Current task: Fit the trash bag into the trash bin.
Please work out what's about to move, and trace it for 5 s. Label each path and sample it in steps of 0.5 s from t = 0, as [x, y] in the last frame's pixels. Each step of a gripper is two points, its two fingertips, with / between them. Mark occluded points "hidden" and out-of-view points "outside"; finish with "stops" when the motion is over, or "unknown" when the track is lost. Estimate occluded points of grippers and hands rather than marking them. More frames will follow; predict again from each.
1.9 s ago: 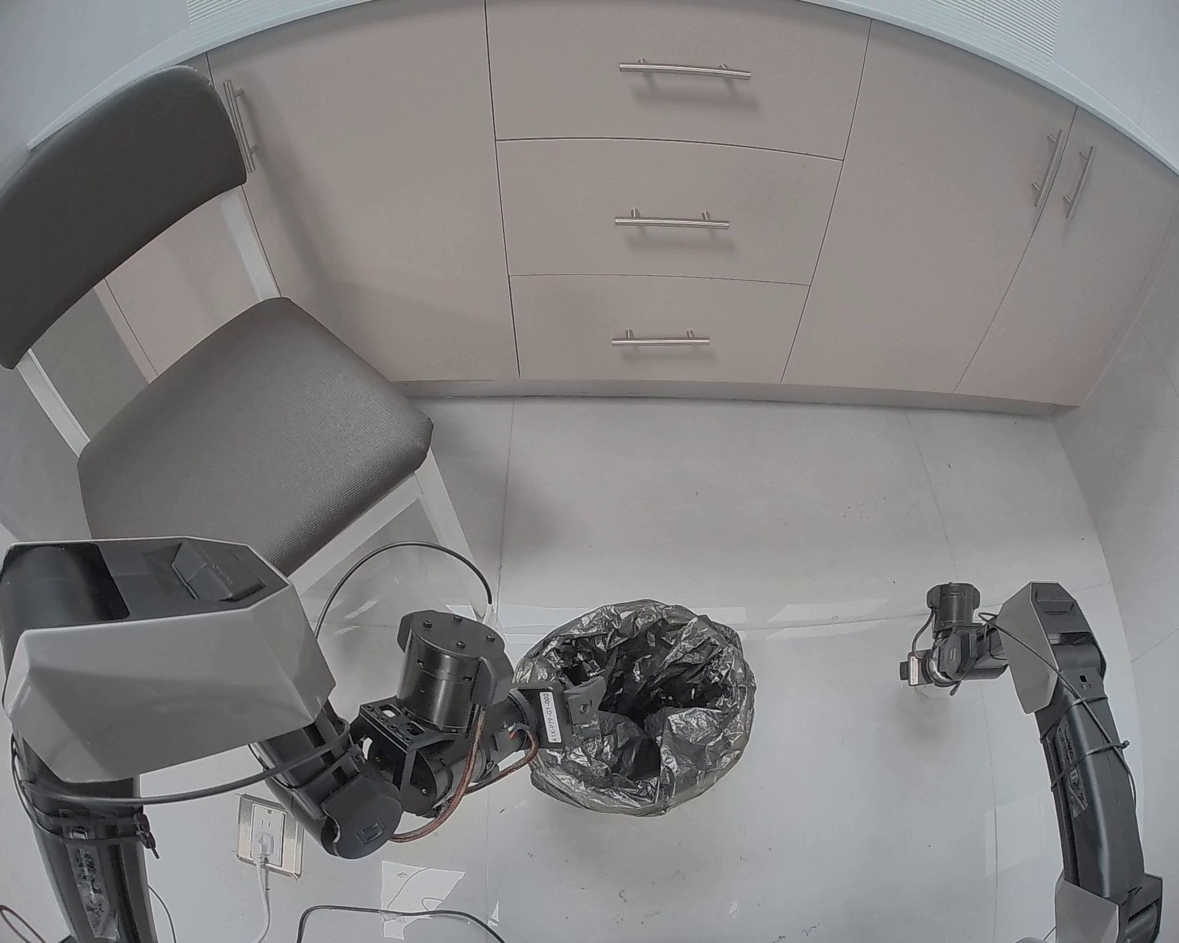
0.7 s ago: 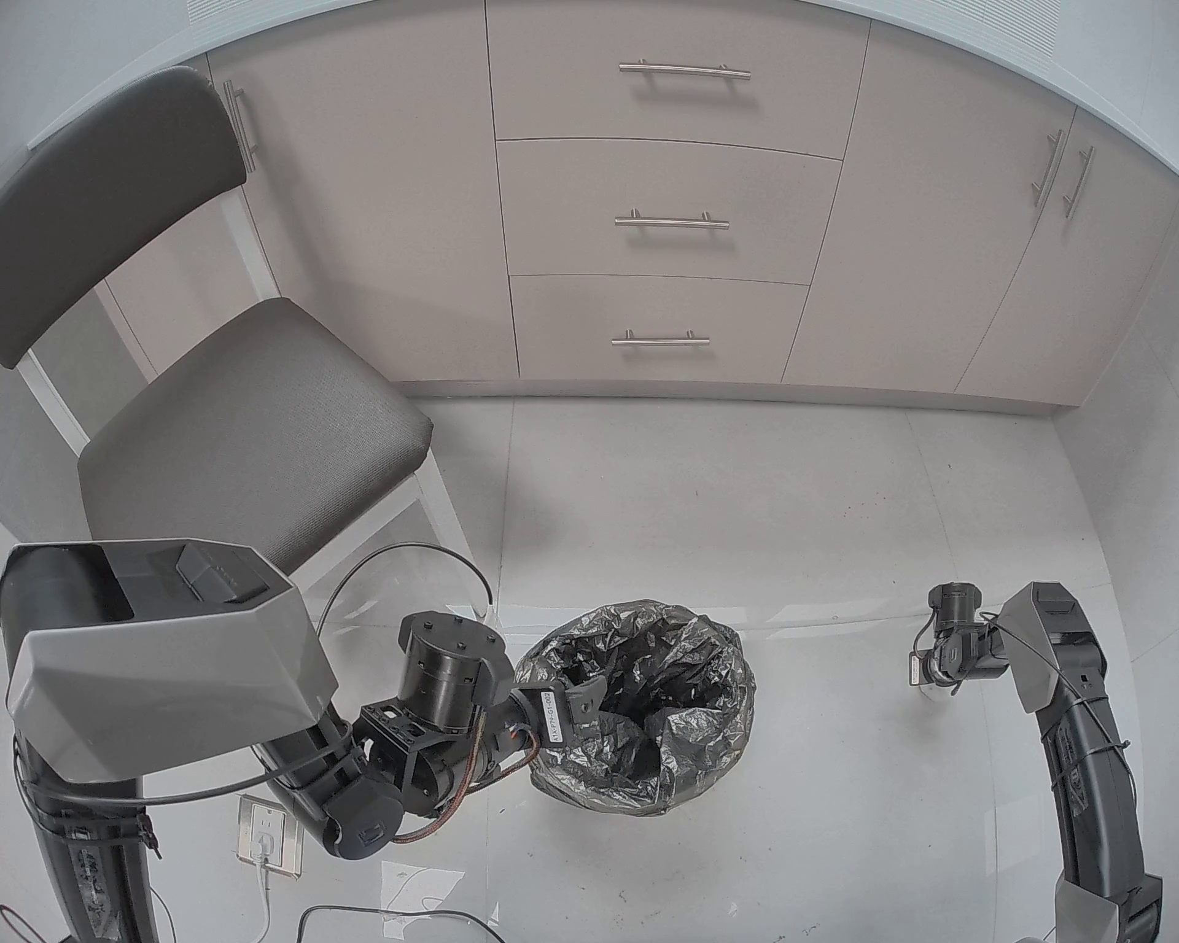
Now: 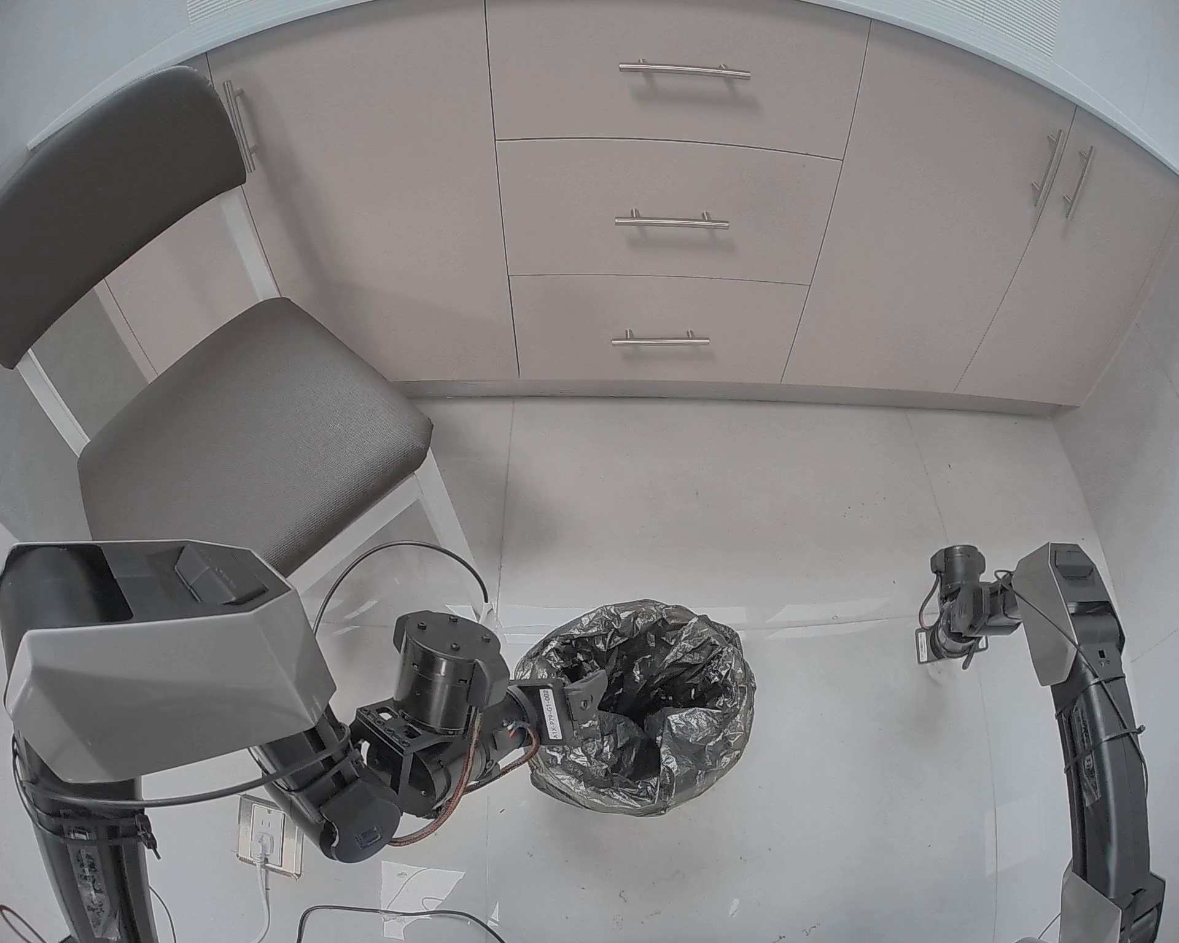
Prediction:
white crumpled paper: [941, 652] [936, 575] [844, 503] [747, 570] [711, 637] [684, 687] [670, 705] [665, 705] [660, 713] stops
robot's left gripper: [506, 682]/[599, 677] [505, 678]/[598, 674] [504, 679]/[597, 675] [504, 680]/[597, 676] [451, 605]/[556, 616] [142, 577]/[240, 586] [36, 686]/[120, 701] [17, 771]/[96, 791] [15, 778]/[98, 806] [13, 774]/[90, 799] [24, 780]/[102, 809]
robot's right gripper: [947, 650]/[954, 649] [935, 562]/[942, 561] [835, 477]/[844, 473] [716, 526]/[727, 519] [694, 606]/[705, 599] [666, 663]/[675, 657] [654, 677]/[663, 671] [649, 676]/[656, 672] [645, 684]/[651, 680] [644, 680]/[649, 677] [635, 681]/[639, 679]

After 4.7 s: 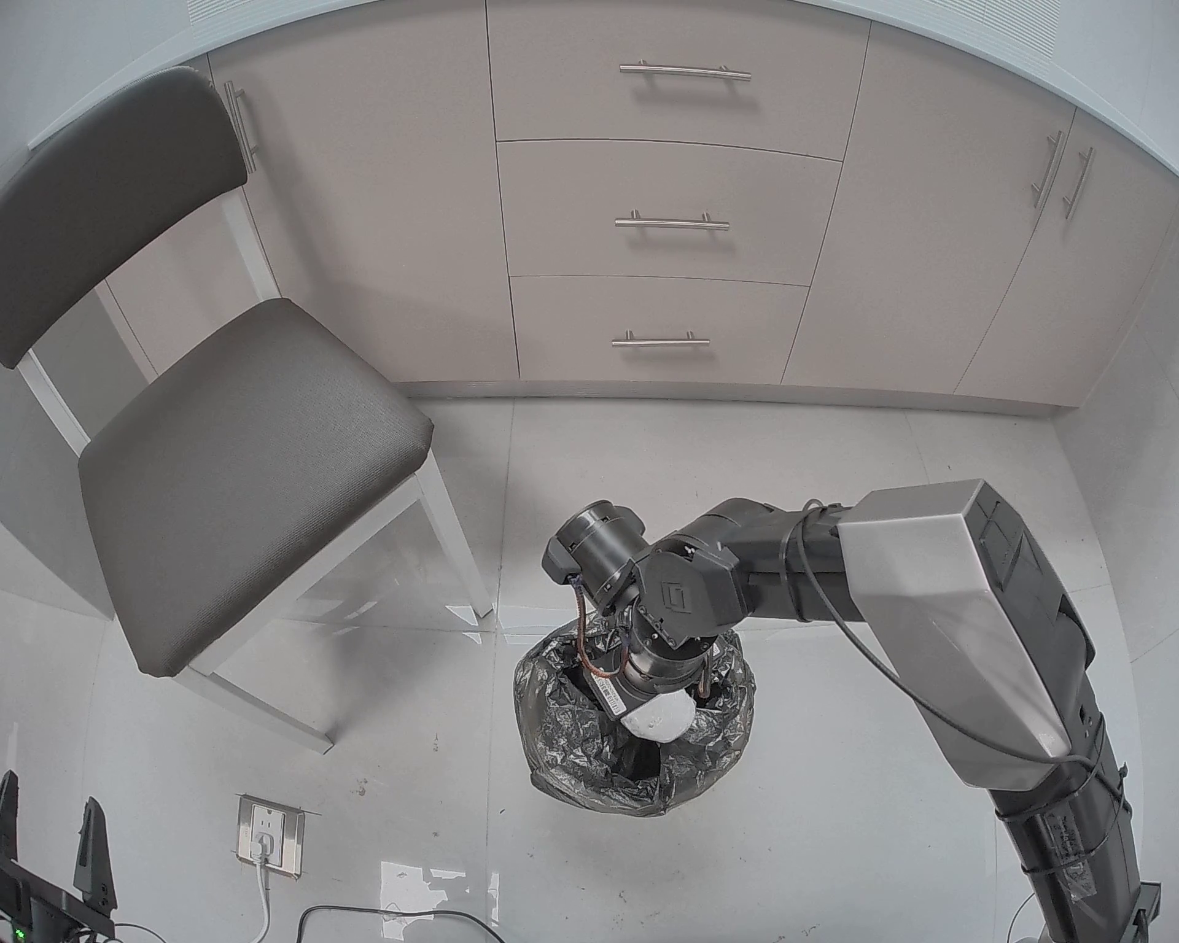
white crumpled paper: [658, 711] [647, 713] [637, 716] [626, 718] stops
robot's left gripper: [15, 778]/[93, 803] [26, 782]/[102, 809] [27, 783]/[101, 808] [28, 784]/[101, 808] [17, 780]/[94, 803] [40, 783]/[123, 825] [49, 789]/[134, 834] stops
robot's right gripper: [643, 680]/[648, 677] [618, 690]/[652, 670] [591, 698]/[673, 652] [618, 689]/[622, 687] [622, 671]/[625, 669] [636, 610]/[640, 607] [753, 432]/[758, 429] [1115, 308]/[1117, 305] outside outside outside

